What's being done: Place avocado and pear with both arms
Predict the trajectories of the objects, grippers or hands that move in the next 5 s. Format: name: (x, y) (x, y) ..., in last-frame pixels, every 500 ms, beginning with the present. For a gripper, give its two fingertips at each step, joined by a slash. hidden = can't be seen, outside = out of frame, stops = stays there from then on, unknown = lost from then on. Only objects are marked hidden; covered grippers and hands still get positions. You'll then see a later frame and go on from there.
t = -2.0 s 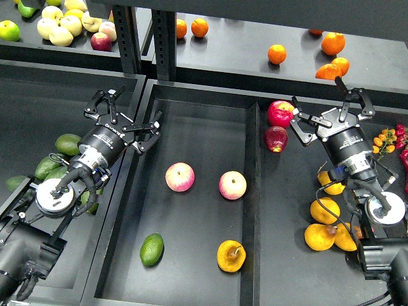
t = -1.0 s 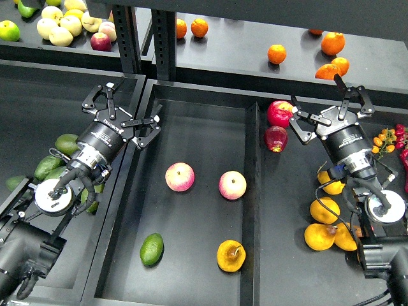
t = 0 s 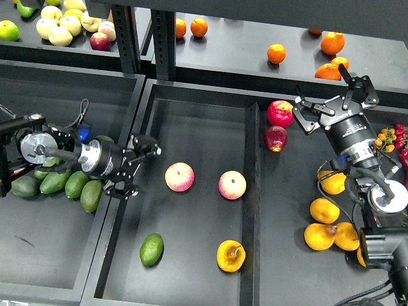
green avocado: (152, 249) (152, 249) (152, 249) (153, 249) (155, 249) (154, 249) (153, 250) (149, 243) (139, 211) (84, 186) (50, 194)
robot's left gripper: (161, 156)/(144, 187) (152, 204)/(125, 223) (158, 220)/(131, 236) (165, 226)/(138, 241) (164, 232)/(137, 246) (163, 237)/(136, 251) (159, 243)/(137, 253) (153, 244)/(137, 252) (154, 208)/(138, 216) (72, 174)/(55, 185) (51, 186)/(33, 198)
robot's right gripper: (340, 71)/(300, 87) (345, 77)/(305, 92) (350, 78)/(310, 92) (352, 75)/(312, 89) (353, 73)/(312, 87) (353, 73)/(312, 87) (353, 72)/(312, 86) (354, 72)/(313, 86) (354, 74)/(312, 87) (354, 74)/(313, 87) (356, 69)/(314, 82)

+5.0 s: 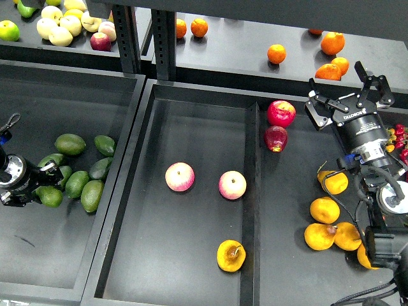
green avocado: (49, 194) (55, 204) (56, 204) (66, 221) stops
robot's left gripper: (51, 186)/(33, 199) (58, 195)/(39, 209) (67, 184)/(40, 206) (106, 144)/(90, 172) (197, 131)/(201, 168) (172, 105)/(191, 141) (157, 106)/(180, 140) (160, 108)/(182, 141) (159, 109)/(182, 143) (162, 112)/(184, 146) (163, 113)/(185, 146)
robot's right gripper: (356, 69)/(314, 82) (358, 69)/(316, 82) (361, 68)/(319, 81) (360, 64)/(317, 78) (344, 69)/(305, 90) (332, 75)/(297, 104) (305, 129)/(295, 167) (272, 193)/(281, 226) (250, 211)/(263, 243) (237, 226)/(252, 257) (241, 226)/(253, 252)

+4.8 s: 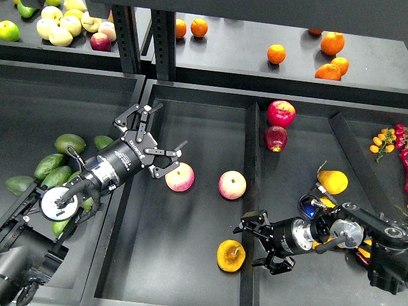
yellow pear: (231, 256) (231, 256) (231, 256) (231, 256) (229, 255) (230, 254) (251, 232) (285, 239) (296, 263) (291, 276) (289, 280)
robot's right gripper: (239, 226)/(254, 254) (244, 226)/(253, 246) (244, 226)/(251, 244) (243, 228)/(249, 243) (234, 235)/(235, 238) (235, 241)/(235, 242) (252, 206)/(252, 207) (309, 222)/(309, 223) (303, 250)/(303, 251) (302, 260)/(303, 265) (304, 248)/(309, 273)

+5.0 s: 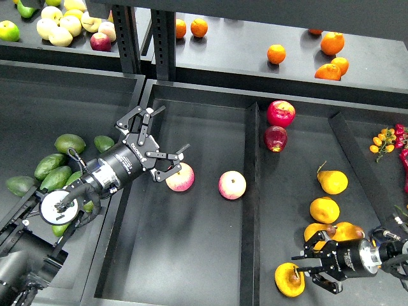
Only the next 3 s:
robot's left gripper: (165, 114)/(187, 148) (165, 114)/(186, 148) (164, 114)/(186, 148) (159, 108)/(183, 141) (158, 93)/(183, 125) (150, 64)/(176, 96) (146, 62)/(174, 93)
robot's right gripper: (304, 248)/(309, 274) (317, 219)/(319, 255) (332, 146)/(317, 179) (294, 111)/(269, 139) (320, 85)/(284, 98) (311, 92)/(278, 113) (312, 87)/(280, 108)

